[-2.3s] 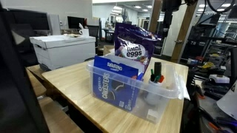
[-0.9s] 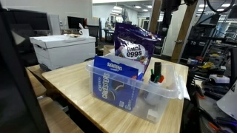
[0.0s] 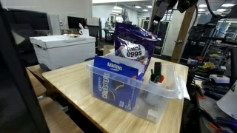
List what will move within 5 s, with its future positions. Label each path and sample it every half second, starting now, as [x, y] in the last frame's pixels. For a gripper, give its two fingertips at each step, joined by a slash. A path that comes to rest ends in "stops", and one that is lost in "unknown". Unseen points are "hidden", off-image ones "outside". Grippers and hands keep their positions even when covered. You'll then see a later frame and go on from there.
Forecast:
purple Mini Eggs bag: [133, 55] [133, 55] [133, 55] [133, 56] [133, 57] [133, 58] [133, 58] [133, 56] [131, 47] [130, 32] [130, 17]
gripper: [150, 34]/[151, 32] [152, 34]/[159, 32] [149, 43]/[157, 46] [141, 51]/[144, 57] [139, 54]/[141, 60] [138, 58]/[140, 63] [139, 60]/[140, 63] [140, 59]/[140, 60] [138, 51]/[138, 51] [134, 35]/[134, 35] [135, 19]/[134, 19]

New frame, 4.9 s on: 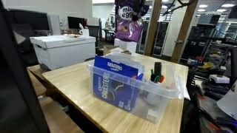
purple Mini Eggs bag: [129, 18] [137, 19] [147, 31] [157, 42] [163, 45] [165, 47] [164, 49] [160, 54] [157, 57] stops
gripper: [134, 20]/[134, 20] [140, 19]/[140, 20] [151, 32]/[151, 32] [161, 41]/[161, 42] [167, 45]/[167, 45] [171, 49]/[171, 49] [168, 50]/[168, 50] [163, 55]/[163, 55] [161, 57]/[161, 58] [161, 56]/[161, 59] [160, 48]/[159, 51]

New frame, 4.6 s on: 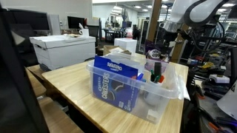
gripper: [162, 56]/[161, 59] [159, 44]/[157, 47] [151, 31]/[150, 33] [146, 36]/[146, 39] [143, 47]/[139, 52] [139, 50]/[133, 55] [138, 54]/[132, 60] [139, 59]/[133, 67] [139, 65]/[134, 73] [140, 71]/[136, 81] [140, 72]/[136, 83]

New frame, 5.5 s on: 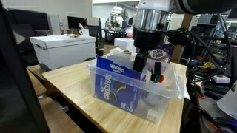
blue Oreo Cakesters box: [120, 84] [120, 84] [120, 84] [119, 84] [119, 85] [116, 83] [113, 80] [112, 79] [112, 76] [118, 85] [118, 85]
gripper: [140, 72]/[136, 82] [139, 76]/[136, 83] [138, 79]/[137, 82] [137, 80]/[137, 80] [137, 79]/[136, 80] [133, 76]/[133, 77] [129, 72]/[129, 72] [126, 68]/[126, 69] [124, 63]/[124, 64] [120, 53]/[120, 53] [119, 49]/[119, 49]

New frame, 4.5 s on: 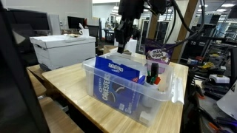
gripper: [120, 52]/[120, 53] [119, 49]/[119, 49] [119, 54]/[118, 55] [119, 53]/[115, 55] [119, 53]/[115, 55] [119, 52]/[115, 55] [123, 50]/[114, 56] [129, 55]/[121, 64] [132, 61]/[124, 71] [132, 67]/[124, 78] [134, 70]/[126, 81]

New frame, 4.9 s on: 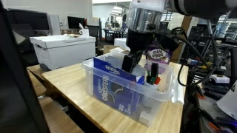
blue Oreo Cakesters box: [117, 86] [118, 86] [118, 86] [118, 86] [118, 86] [116, 85] [116, 84] [115, 82] [114, 80] [113, 77] [113, 75]
gripper: [134, 70]/[126, 81] [133, 73]/[127, 83] [132, 76]/[128, 81] [130, 78]/[129, 78] [130, 78]/[130, 79] [125, 74]/[125, 74] [123, 71]/[123, 71] [124, 72]/[123, 72] [121, 67]/[120, 68] [118, 62]/[117, 63] [114, 57]/[114, 57]

